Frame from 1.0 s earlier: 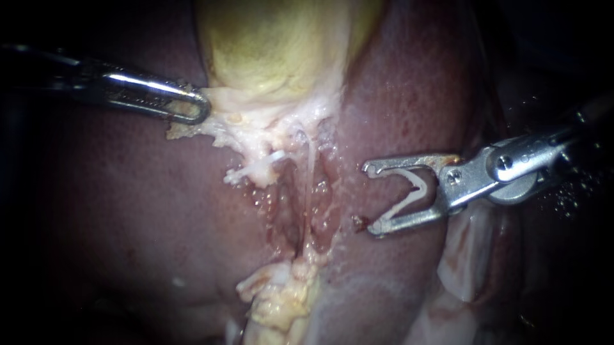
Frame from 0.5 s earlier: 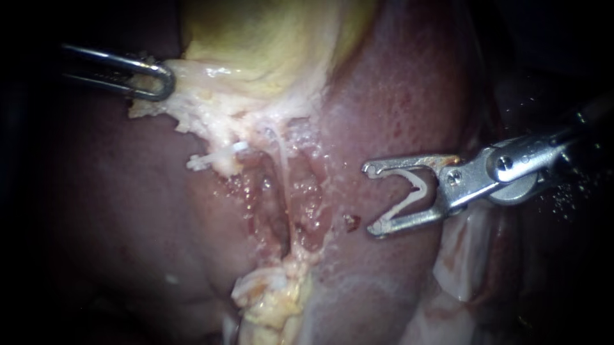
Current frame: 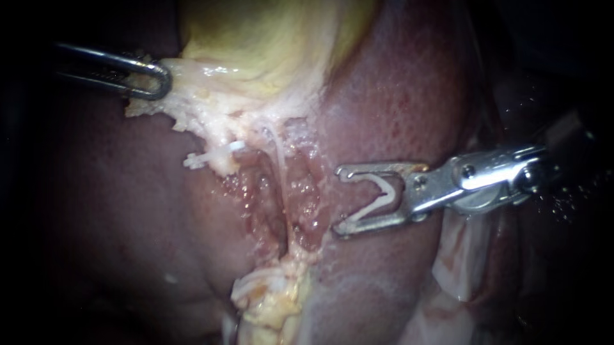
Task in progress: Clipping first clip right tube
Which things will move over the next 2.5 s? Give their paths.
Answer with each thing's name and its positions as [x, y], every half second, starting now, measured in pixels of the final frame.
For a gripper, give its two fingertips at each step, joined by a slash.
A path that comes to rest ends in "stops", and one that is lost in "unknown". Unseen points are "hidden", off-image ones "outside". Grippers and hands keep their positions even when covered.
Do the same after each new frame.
white surgical clip: [368, 199] [325, 218] [302, 230] [296, 255] stops
right gripper: [338, 172]/[335, 231] [296, 194]/[294, 247] [272, 210]/[271, 260] [260, 235]/[266, 287] [258, 244]/[261, 275] [259, 248]/[262, 259]

